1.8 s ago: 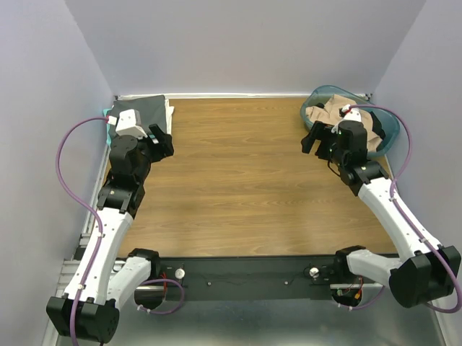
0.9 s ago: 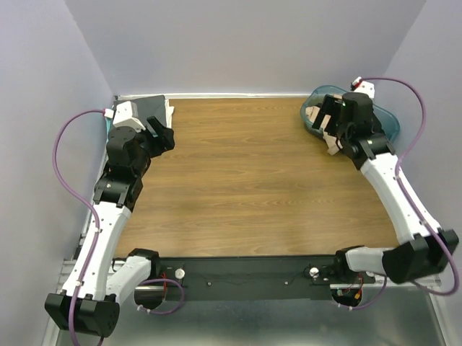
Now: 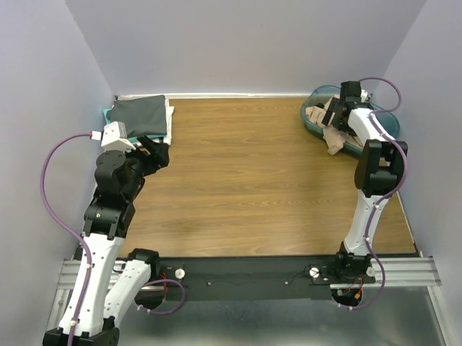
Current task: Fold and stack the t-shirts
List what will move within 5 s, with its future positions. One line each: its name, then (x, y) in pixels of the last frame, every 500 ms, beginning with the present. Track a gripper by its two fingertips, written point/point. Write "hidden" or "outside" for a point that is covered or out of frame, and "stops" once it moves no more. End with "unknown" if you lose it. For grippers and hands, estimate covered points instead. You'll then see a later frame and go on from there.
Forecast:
tan t-shirt: (339, 126) (344, 123) (344, 122) (329, 132) (302, 151) (281, 170) (273, 180) (273, 180) (273, 180) (273, 180) (265, 174)
robot's left gripper: (146, 152)/(166, 143) (143, 156)/(163, 147) (159, 137)/(179, 131) (172, 111)/(191, 108) (174, 111)/(193, 108) (169, 132)/(187, 129) (198, 154)/(215, 152) (239, 160)/(253, 158) (249, 157)/(262, 154) (252, 157)/(260, 156) (248, 156)/(248, 156)
robot's right gripper: (328, 124)/(349, 133) (336, 129)/(337, 129) (357, 99)/(357, 99) (342, 99)/(342, 99) (329, 88)/(330, 88) (271, 113)/(288, 121) (293, 164)/(315, 171) (307, 174)/(328, 183) (304, 176)/(320, 184) (302, 177)/(313, 182) (305, 176)/(305, 176)

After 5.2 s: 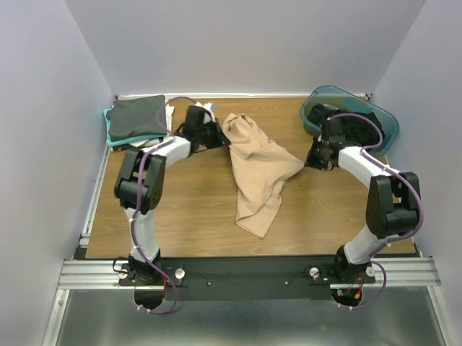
tan t-shirt: (260, 170) (219, 155) (218, 167) (241, 181) stops
robot's left gripper: (230, 142)/(230, 142) (205, 111)/(205, 111) (222, 135)/(222, 135) (244, 149)/(244, 149) (215, 169)/(219, 168) (207, 166)/(217, 165) (217, 180)/(228, 179) (226, 188)/(235, 187) (229, 188)/(239, 187) (232, 189)/(242, 190) (232, 189)/(232, 189)
robot's right gripper: (306, 164)/(306, 164) (326, 109)/(326, 109) (315, 137)/(315, 137) (308, 162)/(308, 162) (296, 180)/(298, 180) (280, 180)/(287, 182) (277, 179)/(280, 179) (280, 180)/(280, 180) stops

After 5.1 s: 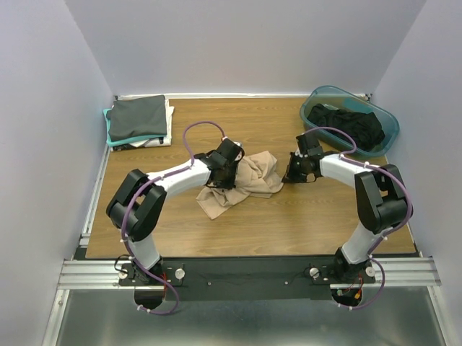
tan t-shirt: (240, 181) (251, 177) (260, 131) (245, 113) (244, 134) (244, 106) (240, 101) (234, 151) (251, 184) (237, 200) (237, 200)
robot's left gripper: (231, 187)/(231, 187) (217, 151)/(217, 151) (167, 94)/(167, 94) (125, 73)/(125, 73) (146, 52)/(146, 52) (148, 27)/(148, 27) (104, 50)/(104, 50) (62, 60)/(62, 60) (185, 85)/(190, 86) (190, 106)/(210, 108) (174, 166)/(195, 163)
robot's right gripper: (283, 180)/(283, 180) (296, 161)/(296, 161) (342, 97)/(342, 97) (382, 73)/(382, 73) (366, 75)/(366, 75) (366, 55)/(366, 55) (404, 68)/(404, 68) (437, 80)/(437, 80) (349, 111)/(349, 111) (319, 111)/(343, 116) (293, 146)/(314, 150)

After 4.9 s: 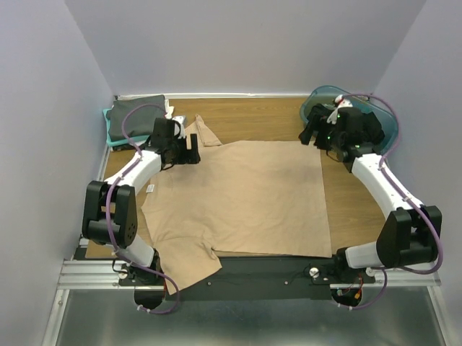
tan t-shirt: (237, 200) (237, 200) (237, 197) (240, 184) (241, 180) (242, 180) (243, 177) (244, 167) (245, 160) stops
robot's left gripper: (179, 160)/(199, 158) (169, 176)/(190, 171) (176, 171)/(195, 166) (183, 154)/(201, 149) (183, 139)/(201, 135) (172, 177)/(192, 173) (173, 177)/(193, 172) (176, 160)/(196, 156) (172, 153)/(192, 149) (161, 178)/(179, 172) (166, 210)/(183, 201)
robot's right gripper: (299, 136)/(321, 140) (284, 167)/(303, 172) (285, 170)/(304, 177) (292, 158)/(312, 166) (289, 149)/(309, 157) (274, 181)/(295, 186) (277, 182)/(298, 186) (278, 170)/(300, 174) (278, 161)/(300, 165) (275, 160)/(296, 165) (279, 163)/(300, 168)

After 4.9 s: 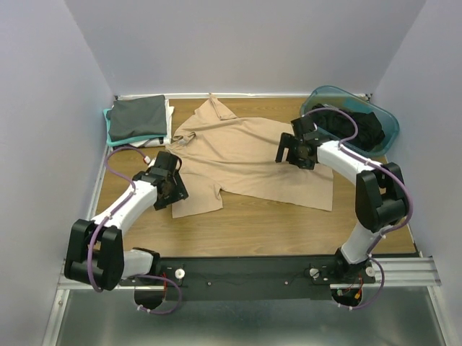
robot's left gripper: (165, 206)/(183, 197) (166, 210)/(179, 201) (167, 212)/(178, 206) (167, 214)/(177, 208) (170, 213)/(176, 210) (174, 203)/(180, 199) (182, 216)/(190, 212) (187, 218)/(190, 216) (191, 209)/(191, 209) (189, 188)/(189, 188) (189, 191)/(189, 191)
robot's right gripper: (278, 161)/(299, 166) (282, 168)/(304, 174) (277, 170)/(299, 176) (278, 169)/(299, 175) (285, 161)/(306, 168) (285, 160)/(306, 167) (284, 159)/(305, 166) (284, 159)/(304, 166) (284, 159)/(304, 166) (320, 181)/(341, 191) (330, 192)/(345, 201)

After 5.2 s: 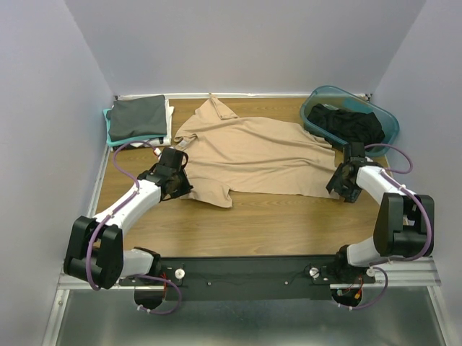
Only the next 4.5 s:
tan t-shirt: (250, 155) (250, 155) (249, 156) (251, 160) (248, 167) (246, 169) (247, 168) (247, 162) (247, 157) (248, 152)
robot's left gripper: (189, 190)/(189, 190) (189, 191)/(189, 191) (184, 185)/(184, 185) (181, 186)/(181, 186) (175, 197)/(175, 197) (173, 205)/(173, 205) (179, 182)/(179, 182) (187, 153)/(187, 153) (189, 134)/(189, 134) (189, 124)/(189, 124)
robot's right gripper: (331, 192)/(345, 200) (332, 193)/(342, 199) (334, 194)/(335, 194) (331, 209)/(331, 209) (329, 217)/(329, 217) (326, 223)/(326, 223) (325, 224)/(325, 224) (324, 200)/(324, 200) (326, 187)/(326, 187) (329, 181)/(329, 181)

